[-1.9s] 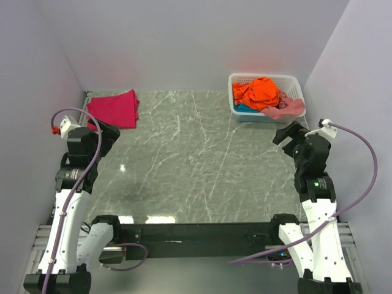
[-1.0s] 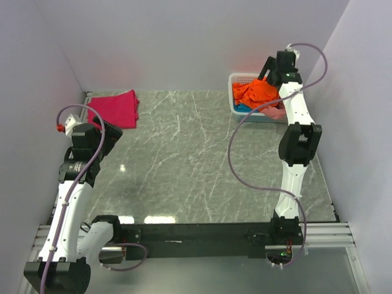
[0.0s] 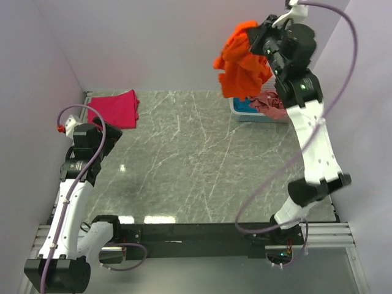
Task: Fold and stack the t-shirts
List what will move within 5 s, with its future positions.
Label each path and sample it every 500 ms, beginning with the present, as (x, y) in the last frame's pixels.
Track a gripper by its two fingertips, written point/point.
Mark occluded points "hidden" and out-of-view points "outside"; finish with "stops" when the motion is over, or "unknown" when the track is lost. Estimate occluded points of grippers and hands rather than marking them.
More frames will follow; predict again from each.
orange t-shirt: (244, 62) (193, 153) (199, 172) (201, 179) (201, 179) (199, 178) (193, 174) (189, 161) (214, 130) (209, 138) (177, 159)
robot's left gripper: (105, 146)/(118, 129) (108, 150)/(120, 132) (142, 169)/(158, 156) (157, 194)/(173, 187) (167, 195)/(168, 195) (159, 185)/(159, 185) (152, 176)/(152, 176) (142, 138)/(142, 138) (86, 98)/(86, 98) (50, 69)/(50, 69) (104, 116)/(121, 103)
robot's right gripper: (249, 29)/(249, 29) (225, 85)/(226, 85) (237, 149)/(253, 155) (237, 156)/(253, 162) (237, 157)/(253, 163) (239, 162)/(252, 166) (233, 167)/(233, 167) (256, 127)/(256, 127) (337, 93)/(337, 93) (384, 63)/(384, 63) (232, 97)/(236, 98)

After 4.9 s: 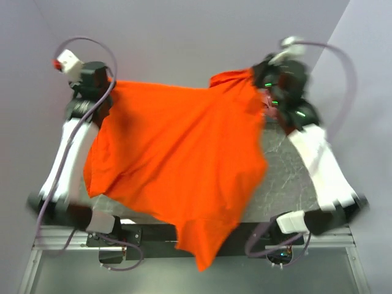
orange t-shirt: (181, 154) (168, 172) (160, 183) (163, 181) (179, 175) (179, 175) (179, 176) (179, 173) stops
robot's left gripper: (95, 87)/(102, 80) (109, 135)/(127, 123) (108, 150)/(124, 136) (113, 151)/(129, 137) (118, 152)/(134, 139) (121, 153)/(137, 141) (125, 153)/(140, 141) (127, 146)/(142, 135) (122, 141)/(137, 129) (96, 199)/(100, 178) (103, 205)/(104, 197)
robot's right gripper: (253, 67)/(253, 67) (219, 108)/(236, 109) (186, 158)/(201, 156) (200, 159)/(215, 160) (226, 149)/(241, 154) (210, 129)/(226, 130) (199, 124)/(214, 125) (201, 112)/(215, 116) (199, 106)/(213, 110) (181, 122)/(196, 119) (189, 135)/(204, 133)

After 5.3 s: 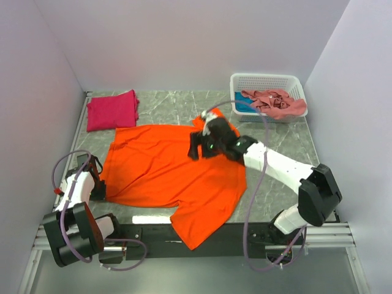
orange t-shirt: (179, 171) (179, 171) (179, 171) (179, 171) (180, 171) (180, 171) (179, 164) (181, 158) (179, 156) stops
robot's left gripper: (103, 199)/(103, 199) (103, 198)/(103, 198) (101, 195)/(101, 195) (100, 194)/(100, 194) (100, 192)/(100, 192) (99, 191)/(99, 191) (99, 184)/(99, 184) (103, 174)/(103, 174) (101, 168)/(105, 150) (99, 160)/(107, 140) (114, 164)/(125, 147)
robot's right gripper: (188, 155)/(203, 151) (175, 234)/(183, 218) (182, 247)/(186, 232) (184, 241)/(184, 239) (192, 240)/(192, 240) (200, 232)/(200, 232) (210, 180)/(210, 180) (220, 155)/(220, 155) (220, 137)/(220, 137) (211, 145)/(228, 137) (185, 175)/(198, 165)

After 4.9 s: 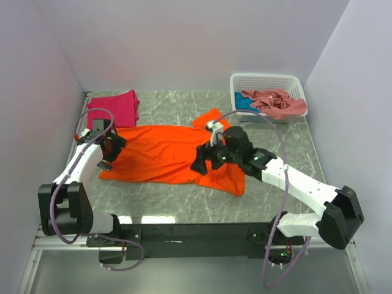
orange t-shirt: (179, 155) (179, 155) (179, 155) (179, 155) (179, 156) (179, 156) (179, 156) (179, 158) (180, 168) (182, 173) (183, 173)
robot's left gripper: (112, 165)/(123, 147) (118, 168)/(130, 152) (106, 172)/(116, 155) (99, 166)/(107, 146) (126, 168)/(139, 153) (123, 173)/(136, 158) (118, 173)/(131, 158) (122, 174)/(135, 159) (121, 196)/(134, 179) (105, 159)/(115, 140) (109, 151)/(116, 142)
robot's right gripper: (190, 168)/(203, 159) (193, 181)/(210, 176) (227, 182)/(246, 184) (225, 167)/(243, 170) (192, 181)/(209, 179) (216, 176)/(235, 178) (226, 170)/(246, 172) (209, 180)/(228, 180) (221, 195)/(239, 199) (217, 145)/(237, 149) (218, 137)/(237, 140)

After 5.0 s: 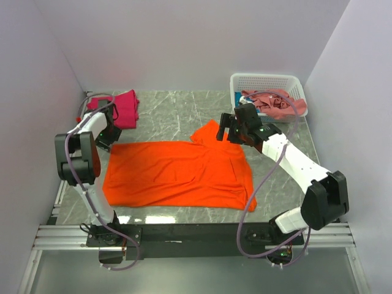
orange t-shirt: (183, 173) (183, 173) (183, 173) (183, 173) (183, 173) (183, 174) (181, 176) (179, 180) stops
robot's left gripper: (108, 152)/(116, 141) (114, 148)/(114, 148) (115, 149)/(115, 149) (115, 149)/(115, 149) (115, 149)/(115, 149) (114, 150)/(114, 150) (113, 154)/(113, 154) (110, 160)/(110, 160) (107, 149)/(107, 149) (108, 156)/(108, 155) (97, 164)/(107, 146)
robot's right gripper: (218, 136)/(237, 140) (216, 134)/(235, 136) (205, 111)/(220, 111) (209, 123)/(220, 122) (212, 125)/(212, 125) (217, 128)/(217, 128) (220, 139)/(220, 139) (226, 162)/(226, 162) (231, 160)/(231, 160) (227, 166)/(227, 166) (215, 190)/(228, 186)

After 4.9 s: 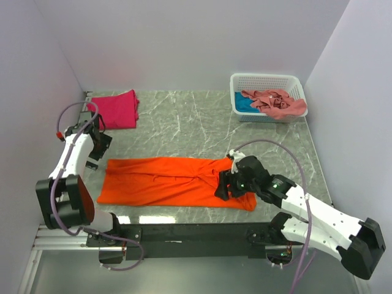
orange t-shirt: (177, 183) (177, 183) (177, 183) (177, 183) (178, 183) (178, 183) (178, 183) (177, 178) (182, 168) stops
robot's left gripper: (96, 167)/(106, 149) (113, 164)/(125, 148) (112, 166)/(125, 150) (112, 166)/(125, 150) (122, 153)/(135, 138) (120, 158)/(134, 143) (120, 160)/(134, 145) (123, 183)/(138, 169) (145, 201)/(158, 185) (142, 191)/(159, 175) (147, 201)/(168, 198)
robot's right gripper: (215, 193)/(227, 189) (202, 168)/(218, 167) (197, 181)/(212, 178) (189, 195)/(202, 187) (201, 177)/(216, 176) (180, 193)/(194, 187) (204, 176)/(218, 177) (202, 154)/(216, 157) (185, 120)/(197, 123) (185, 100)/(196, 104) (193, 137)/(208, 138)

